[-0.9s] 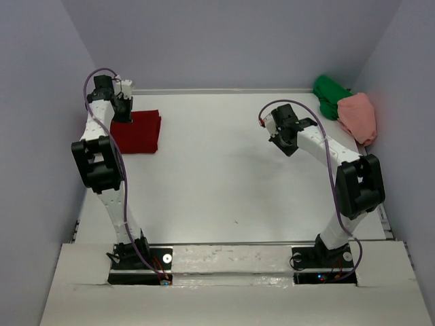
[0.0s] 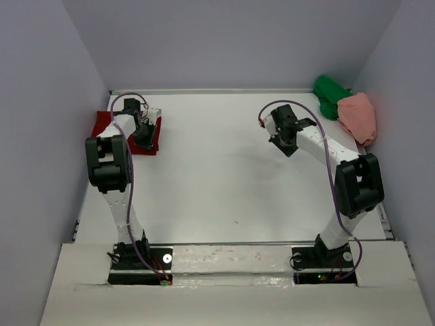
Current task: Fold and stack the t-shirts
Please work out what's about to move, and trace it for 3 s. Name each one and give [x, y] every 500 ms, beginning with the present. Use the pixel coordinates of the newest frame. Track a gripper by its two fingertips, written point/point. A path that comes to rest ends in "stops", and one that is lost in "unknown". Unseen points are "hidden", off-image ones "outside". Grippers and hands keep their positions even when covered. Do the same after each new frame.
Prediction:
robot's left gripper: [153, 149]/[153, 149] [160, 140]/[160, 140] [156, 109]/[156, 109] [157, 111]/[157, 111] [157, 121]/[157, 121] [159, 118]/[159, 118] [142, 100]/[164, 107]
robot's right gripper: [291, 151]/[291, 151] [291, 151]/[291, 151] [291, 153]/[291, 153] [291, 154]/[291, 154] [291, 155]/[291, 155] [290, 159]/[292, 157] [287, 175]/[298, 165]

